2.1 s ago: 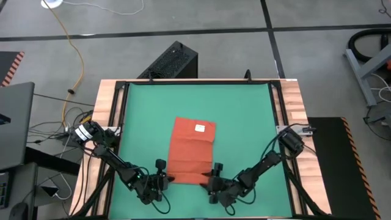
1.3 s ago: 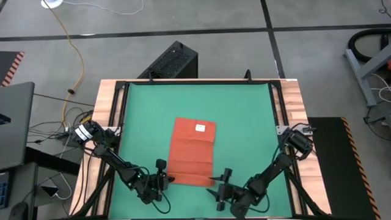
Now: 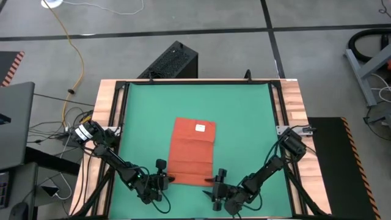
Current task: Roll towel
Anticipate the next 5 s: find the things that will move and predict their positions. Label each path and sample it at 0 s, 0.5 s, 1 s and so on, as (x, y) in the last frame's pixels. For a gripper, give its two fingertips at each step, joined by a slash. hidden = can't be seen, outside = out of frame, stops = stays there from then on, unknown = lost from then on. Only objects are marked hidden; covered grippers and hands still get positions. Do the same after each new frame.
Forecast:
robot's left gripper: (173, 178)/(173, 178) (172, 178)/(172, 178) (172, 178)/(172, 178) (174, 181)/(174, 181) (176, 179)/(176, 179) (175, 182)/(175, 182) (171, 180)/(171, 180) (164, 178)/(164, 178) (165, 181)/(165, 181) (164, 183)/(164, 183) (168, 179)/(168, 179)
robot's right gripper: (203, 192)/(205, 180) (205, 189)/(208, 178) (207, 182)/(208, 180) (206, 190)/(207, 189) (204, 186)/(204, 186) (203, 181)/(204, 181) (204, 184)/(205, 184) (204, 185)/(204, 185) (200, 186)/(201, 186) (199, 182)/(199, 182) (199, 181)/(199, 181)

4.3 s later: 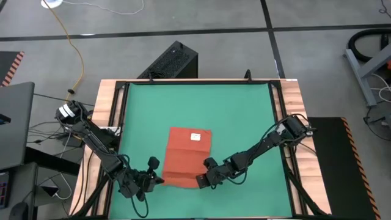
robot's right gripper: (200, 184)/(200, 184) (198, 181)/(199, 181) (198, 182)/(199, 182) (198, 181)/(201, 179) (200, 182)/(202, 176) (197, 186)/(199, 182) (201, 183)/(203, 179) (199, 183)/(200, 179) (200, 188)/(201, 178) (201, 191)/(202, 178) (203, 186)/(205, 175)

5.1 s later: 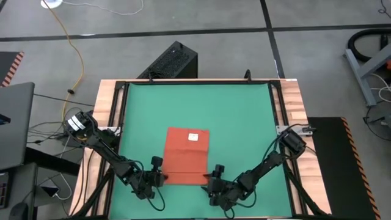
orange towel: (186, 156) (186, 157) (187, 158) (188, 160) (189, 161) (191, 162) (193, 163) (194, 164) (196, 166) stops
robot's left gripper: (168, 178)/(168, 178) (168, 178)/(168, 178) (168, 180)/(168, 180) (167, 182)/(167, 182) (167, 182)/(167, 182) (173, 172)/(173, 172) (172, 176)/(172, 176) (174, 178)/(174, 178) (185, 163)/(185, 163) (181, 165)/(181, 165) (179, 167)/(179, 167)
robot's right gripper: (203, 186)/(205, 174) (206, 179)/(208, 174) (202, 186)/(203, 185) (202, 187)/(203, 186) (202, 185)/(203, 184) (203, 186)/(204, 186) (204, 186)/(205, 185) (206, 189)/(207, 189) (207, 192)/(208, 191) (208, 190)/(208, 190) (211, 192)/(211, 191)

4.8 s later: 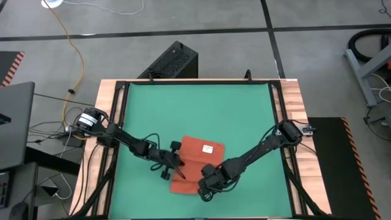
robot's left gripper: (179, 165)/(179, 165) (178, 168)/(178, 168) (178, 169)/(178, 169) (178, 169)/(178, 169) (178, 170)/(178, 170) (177, 171)/(177, 171) (177, 172)/(177, 172) (171, 175)/(171, 175) (166, 204)/(166, 204) stops

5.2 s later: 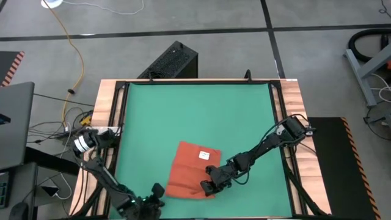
orange towel: (193, 171) (193, 170) (194, 169) (193, 169) (194, 169) (195, 168) (196, 168) (197, 168) (201, 169) stops
robot's left gripper: (166, 205)/(166, 205) (170, 193)/(170, 193) (173, 192)/(173, 192) (165, 200)/(165, 200) (169, 189)/(169, 189) (174, 183)/(174, 183) (176, 179)/(176, 179) (178, 178)/(178, 178) (177, 178)/(177, 178) (178, 181)/(178, 181) (179, 181)/(179, 181)
robot's right gripper: (206, 197)/(207, 197) (204, 196)/(205, 196) (204, 196)/(204, 195) (203, 196)/(204, 196) (203, 196)/(203, 196) (202, 196)/(203, 196) (202, 195)/(202, 195) (201, 193)/(202, 192) (208, 195)/(209, 194) (216, 194)/(217, 192) (211, 193)/(213, 191)

